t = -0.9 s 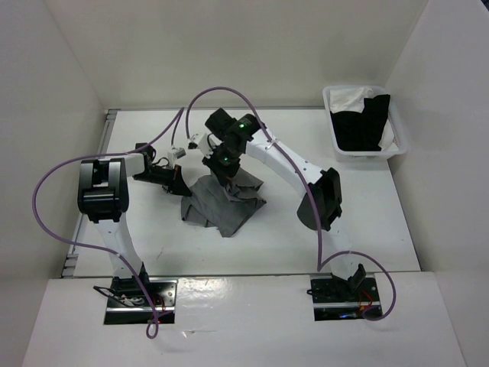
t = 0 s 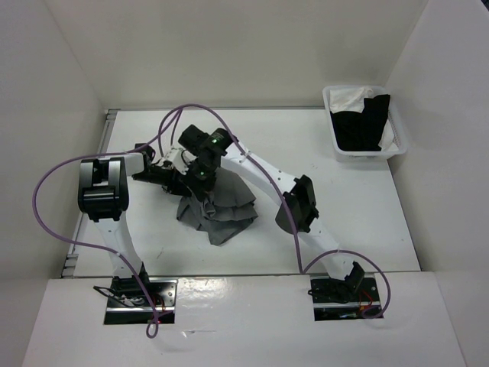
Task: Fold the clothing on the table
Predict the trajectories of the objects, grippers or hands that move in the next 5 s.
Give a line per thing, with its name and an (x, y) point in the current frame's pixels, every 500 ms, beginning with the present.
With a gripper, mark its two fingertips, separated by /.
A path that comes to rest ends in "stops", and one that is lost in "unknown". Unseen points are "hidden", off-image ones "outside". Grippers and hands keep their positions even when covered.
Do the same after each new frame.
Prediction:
gray pleated skirt: (218, 205) (215, 206) (212, 206) (207, 203) stops
robot's left gripper: (191, 194)/(191, 194) (191, 195)/(191, 195) (161, 184)/(166, 187) (129, 152)/(148, 160) (110, 174)/(137, 173) (103, 173)/(132, 172) (91, 174)/(122, 171) (91, 174)/(122, 171) (92, 174)/(123, 171) (87, 175)/(119, 171) (69, 181)/(102, 171)
robot's right gripper: (199, 201)/(199, 201) (188, 229)/(191, 218) (226, 187)/(232, 172) (298, 175)/(320, 161) (339, 168)/(370, 166) (344, 170)/(375, 170) stops

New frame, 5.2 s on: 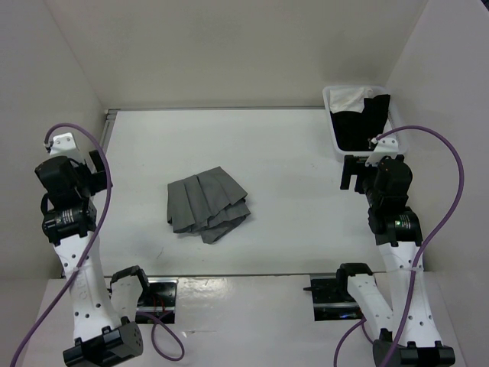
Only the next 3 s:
robot's left gripper: (66, 182)/(99, 172) (65, 184)/(97, 172) (66, 186)/(99, 175) (88, 186)/(119, 182) stops

